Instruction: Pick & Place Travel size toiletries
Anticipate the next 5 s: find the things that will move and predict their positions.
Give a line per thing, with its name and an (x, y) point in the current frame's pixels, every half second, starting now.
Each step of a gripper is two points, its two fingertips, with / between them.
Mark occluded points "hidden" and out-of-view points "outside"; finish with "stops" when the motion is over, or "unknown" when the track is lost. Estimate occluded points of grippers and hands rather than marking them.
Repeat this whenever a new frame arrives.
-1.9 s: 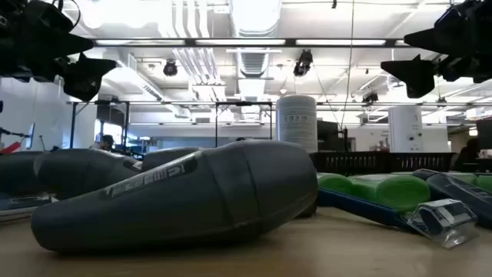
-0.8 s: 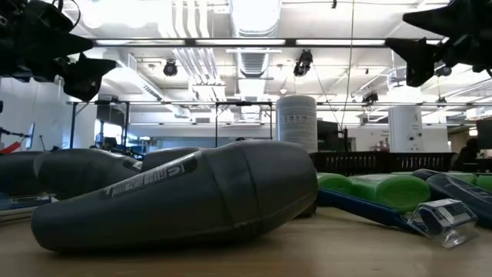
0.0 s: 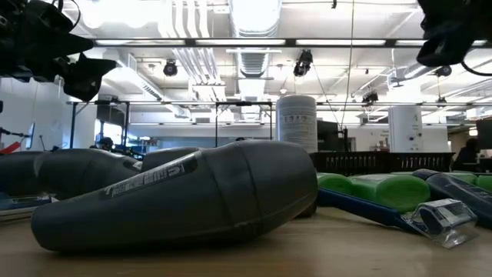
green travel bottle: (470, 185) (470, 185) (470, 185) (470, 185) (434, 167) (369, 173) (374, 176) (381, 162) (391, 122) hidden hidden
green travel bottle: (314, 189) (314, 189) (314, 189) (314, 189) (314, 189) (301, 188) (298, 188) stops
robot's right gripper: outside (425, 31)/(443, 75) (435, 140)/(467, 158) (426, 205)/(456, 204) (407, 147)/(414, 150) (366, 89)/(371, 93) (369, 180)/(397, 186) (399, 187)/(408, 188) (387, 118)/(398, 120) (361, 117)/(386, 126) (363, 138)/(398, 159)

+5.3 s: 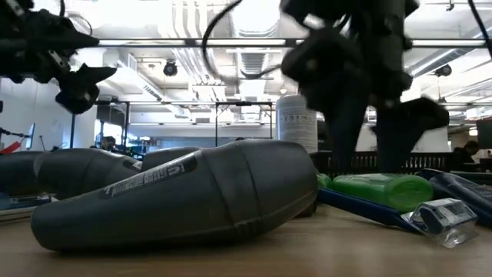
green travel bottle: (382, 191) (392, 146) (401, 101) hidden hidden hidden hidden hidden hidden hidden hidden
gray tapered bottle: (19, 174) (19, 174) (19, 174) (19, 174) (19, 174) (30, 165) (42, 156) (72, 143) (177, 114) (201, 131) (204, 148)
dark blue tube: (470, 198) (480, 196) (489, 195) stops
robot's left gripper: (114, 83)/(101, 55) (122, 89)/(120, 60) (118, 93)/(116, 63) (96, 106)/(90, 68) (25, 130)/outside (45, 163)/outside (52, 205)/(2, 213) (114, 147)/(121, 138) (194, 117)/(211, 102) (206, 153)/(225, 146) (196, 161)/(218, 156)
robot's right gripper: (344, 176)/(385, 190) (372, 170)/(380, 172) (390, 108)/(398, 109) (377, 132)/(401, 135) (354, 108)/(387, 117) (356, 110)/(390, 119) (358, 111)/(390, 119) (354, 105)/(387, 113) (367, 103)/(388, 109) (374, 93)/(392, 99) (373, 92)/(393, 100)

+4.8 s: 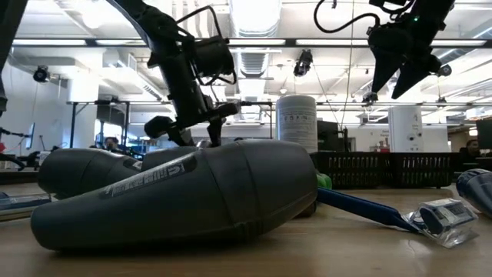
gray tapered bottle: (99, 175) (99, 175) (99, 175) (97, 175) (94, 175) (119, 156) (168, 89) (181, 122) hidden hidden hidden
robot's left gripper: (198, 161)/(216, 157) (189, 152)/(223, 143) (183, 96)/(188, 66) (141, 151)/(94, 132) (124, 203)/(81, 217) (121, 199)/(108, 203) (162, 99)/(185, 89) (173, 139)/(194, 135) (167, 145)/(202, 138) (171, 132)/(164, 96) (221, 158)/(211, 147)
robot's right gripper: (374, 92)/(392, 99) (373, 92)/(393, 100) (375, 96)/(394, 103) (382, 113)/(404, 121) (382, 113)/(404, 121) (383, 113)/(403, 120) (372, 108)/(391, 117) (368, 106)/(389, 116) (368, 106)/(390, 116) (370, 106)/(389, 117) (379, 110)/(396, 119)

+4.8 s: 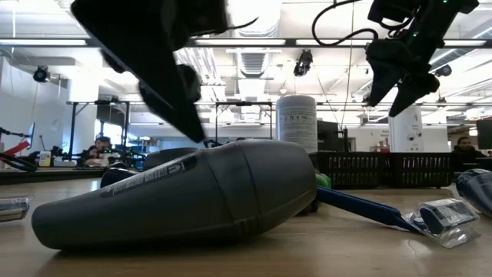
gray tapered bottle: (219, 183) (220, 183) (224, 183) (232, 121) (218, 92) (196, 132) (198, 152) stops
green travel bottle: (295, 188) (295, 188) (299, 187) (311, 186) stops
blue disposable razor: (389, 214) (389, 214) (391, 214) (400, 215) stops
robot's left gripper: (205, 137)/(189, 103) (211, 180)/(207, 172) (207, 209)/(208, 212) (221, 142)/(240, 126) (208, 108)/(231, 98) (186, 144)/(207, 137) (184, 140)/(213, 129) (196, 112)/(213, 91) (152, 110)/(146, 87) (95, 127)/(61, 107) (50, 132)/outside
robot's right gripper: (371, 107)/(390, 117) (384, 112)/(397, 119) (386, 114)/(397, 120) (386, 114)/(396, 119) (378, 111)/(388, 117) (377, 111)/(389, 118) (371, 108)/(384, 116) (345, 83)/(357, 107) (331, 64)/(342, 91) (333, 56)/(344, 89) (328, 78)/(344, 110)

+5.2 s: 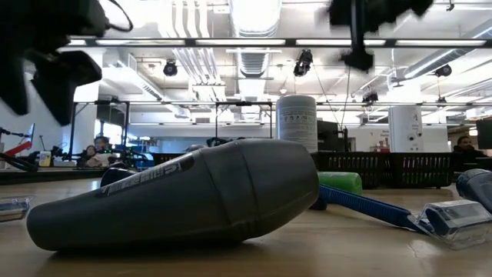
gray tapered bottle: (180, 199) (180, 199) (186, 197) (193, 195) (175, 199) (183, 172) (182, 157) (180, 142) (179, 141) (177, 145) (176, 149)
robot's left gripper: (67, 118)/(27, 107) (115, 121)/(92, 105) (199, 121)/(183, 97) (224, 143)/(213, 110) (217, 212)/(225, 232) (210, 179)/(231, 180) (204, 96)/(225, 93) (179, 137)/(199, 133) (168, 148)/(195, 144) (186, 118)/(207, 112) (177, 115)/(167, 95)
robot's right gripper: (315, 16)/(320, 59) (354, 17)/(354, 46) (382, 58)/(380, 81) (397, 61)/(391, 83) (396, 62)/(391, 82) (396, 62)/(390, 82) (387, 58)/(382, 78) (384, 61)/(384, 80) (379, 60)/(382, 79) (378, 59)/(382, 80) (387, 85)/(393, 106)

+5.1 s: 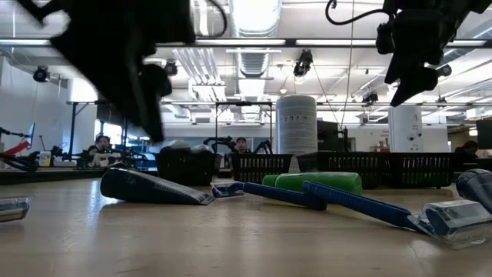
dark blue tube: (153, 189) (156, 189) (161, 189) (172, 165) (193, 126) (229, 107) (248, 117) (264, 134) hidden hidden hidden
blue disposable razor: (269, 194) (270, 194) (271, 194) (274, 194) (279, 193) stops
robot's left gripper: (160, 138)/(142, 123) (170, 156)/(159, 155) (154, 174)/(138, 185) (140, 194)/(127, 199) (170, 135)/(174, 130) (240, 110)/(252, 100) (246, 126)/(257, 118) (259, 142)/(271, 134) (264, 135)/(281, 124) (192, 112)/(180, 103) (16, 140)/outside
robot's right gripper: (386, 84)/(392, 106) (386, 82)/(392, 105) (386, 83)/(391, 105) (386, 83)/(391, 105) (387, 79)/(393, 105) (378, 66)/(385, 96) (383, 54)/(388, 86) (384, 53)/(389, 85) (388, 56)/(391, 87) (393, 60)/(395, 90) (398, 71)/(401, 100)

